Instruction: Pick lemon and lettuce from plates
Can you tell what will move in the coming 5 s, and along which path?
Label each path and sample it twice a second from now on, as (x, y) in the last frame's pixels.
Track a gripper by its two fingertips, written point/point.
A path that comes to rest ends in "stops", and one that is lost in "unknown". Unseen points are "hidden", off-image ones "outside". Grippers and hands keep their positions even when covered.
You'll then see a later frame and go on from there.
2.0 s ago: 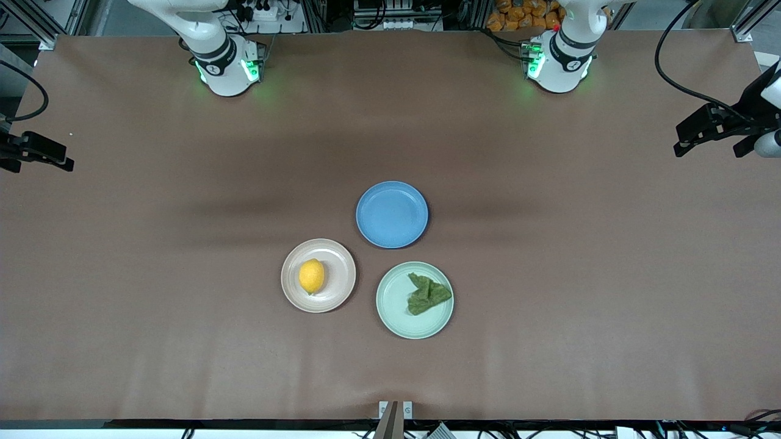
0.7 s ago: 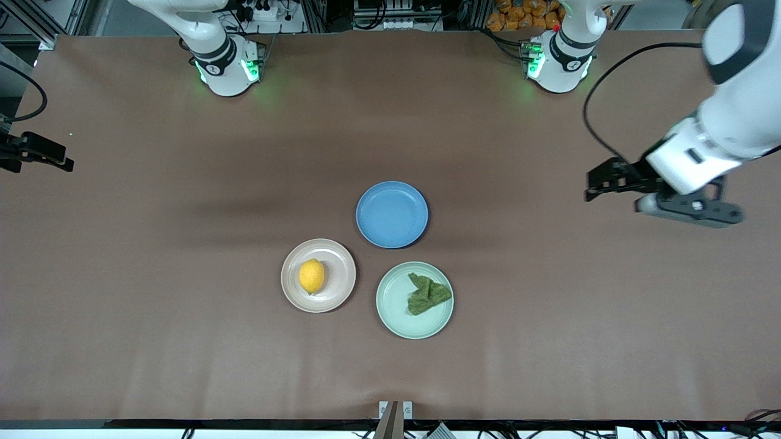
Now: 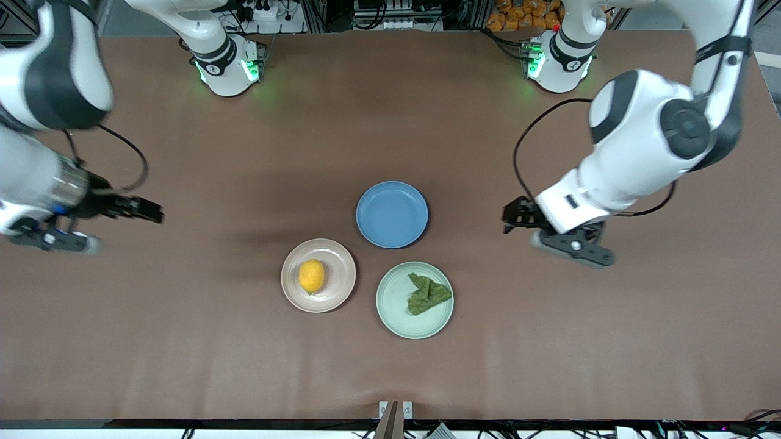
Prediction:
yellow lemon: (312, 276) (312, 276) (312, 276) (312, 276) (312, 276) (312, 276) (312, 276) (304, 278) (293, 280) (248, 269) (198, 250)
green lettuce leaf: (427, 294) (427, 294) (427, 294) (427, 294) (427, 294) (427, 294) (427, 294) (426, 299) (426, 303) (426, 309) (432, 309)
robot's left gripper: (508, 230)/(549, 244) (460, 247)/(497, 264) (433, 263)/(466, 285) (412, 279)/(440, 301) (414, 281)/(440, 303) (421, 284)/(445, 306) (421, 286)/(441, 305) (427, 293)/(437, 303) (430, 298)/(434, 302) (432, 303)/(433, 304) (440, 301)/(441, 302)
robot's right gripper: (115, 212)/(157, 217) (192, 244)/(229, 252) (250, 256)/(284, 265) (278, 271)/(310, 280) (295, 272)/(326, 281) (299, 273)/(329, 281) (300, 274)/(330, 282) (305, 276)/(325, 281) (286, 277)/(306, 283) (243, 271)/(265, 275) (193, 252)/(216, 252)

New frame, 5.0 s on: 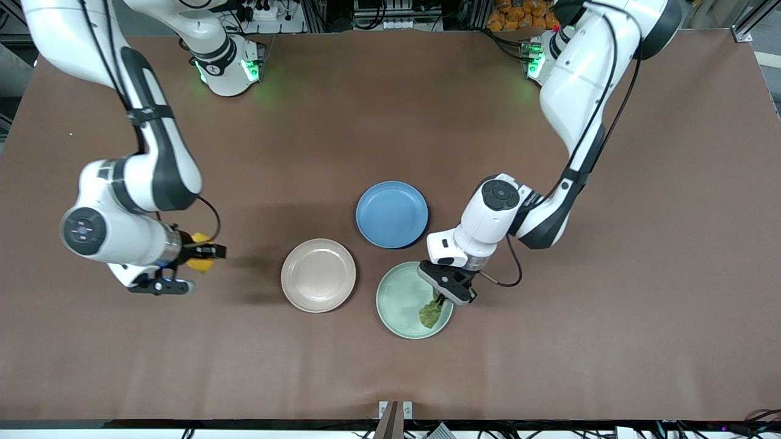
yellow lemon: (200, 251) (171, 238) (175, 240) (180, 242) (185, 245) stops
green lettuce leaf: (431, 310) (456, 300) (526, 291) (578, 279) (596, 270) (587, 271) stops
robot's left gripper: (439, 301)/(440, 302) (460, 289)/(462, 289) (534, 279)/(535, 280) (582, 273)/(584, 273) (602, 264)/(603, 264) (590, 266)/(591, 265) (589, 270)/(592, 269) (583, 279)/(611, 277) (610, 275)/(650, 271) (647, 260)/(694, 254) (646, 237)/(697, 233)
robot's right gripper: (196, 254)/(219, 254) (168, 239)/(190, 238) (172, 242)/(193, 240) (174, 244)/(195, 243) (181, 248)/(201, 246) (179, 250)/(204, 247) (177, 250)/(204, 248) (167, 249)/(199, 246) (148, 245)/(181, 244) (121, 237)/(158, 235) (76, 222)/(120, 220)

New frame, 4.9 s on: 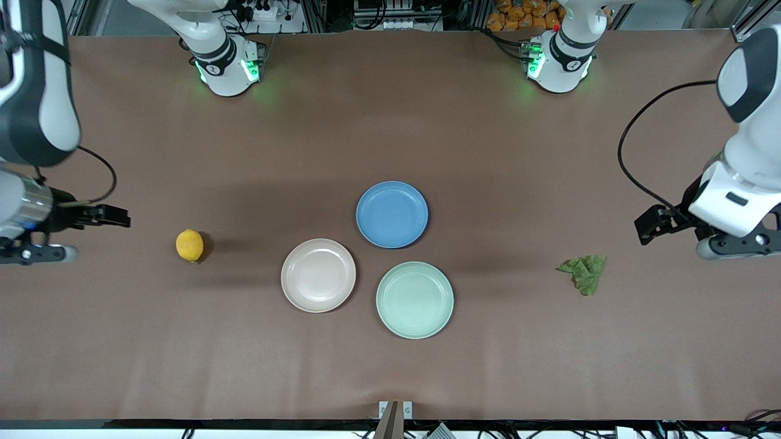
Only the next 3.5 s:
robot's left gripper: (644, 242)/(695, 237) (643, 224)/(696, 220) (639, 205)/(692, 200) (649, 191)/(700, 186) (633, 176)/(683, 172) (635, 174)/(685, 171) (650, 177)/(702, 171) (645, 171)/(697, 165)
robot's right gripper: (87, 225)/(129, 223) (49, 205)/(96, 203) (29, 193)/(76, 192) (24, 184)/(71, 182) (34, 191)/(81, 189) stops

